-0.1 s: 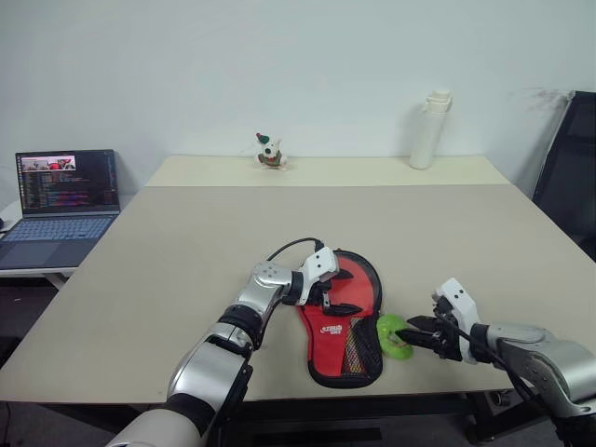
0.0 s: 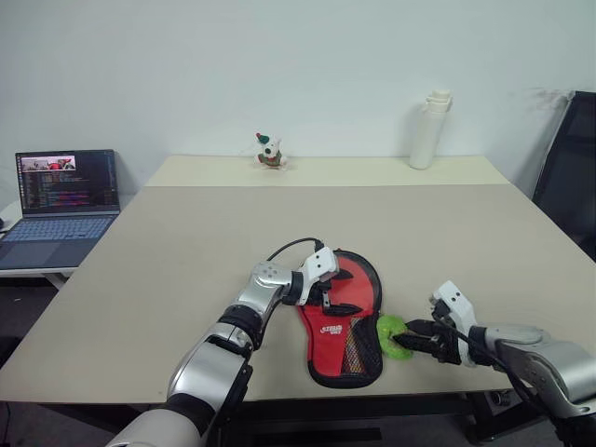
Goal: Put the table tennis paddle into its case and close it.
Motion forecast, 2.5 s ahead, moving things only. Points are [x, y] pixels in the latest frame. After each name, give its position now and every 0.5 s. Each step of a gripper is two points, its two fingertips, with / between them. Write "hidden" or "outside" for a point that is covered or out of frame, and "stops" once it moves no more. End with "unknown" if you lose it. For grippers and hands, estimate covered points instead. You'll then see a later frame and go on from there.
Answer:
green plush zipper charm: [395, 336] [402, 347] [409, 357] [405, 400] [394, 433] [386, 436]
left gripper: [362, 309]/[354, 276] [366, 310]/[357, 276] [370, 310]/[361, 276] [373, 308]/[362, 274] stops
right gripper: [392, 337]/[405, 324] [401, 346]/[409, 335] [410, 355]/[413, 345] [407, 395]/[408, 387] [399, 432]/[400, 424] [393, 438]/[395, 430]

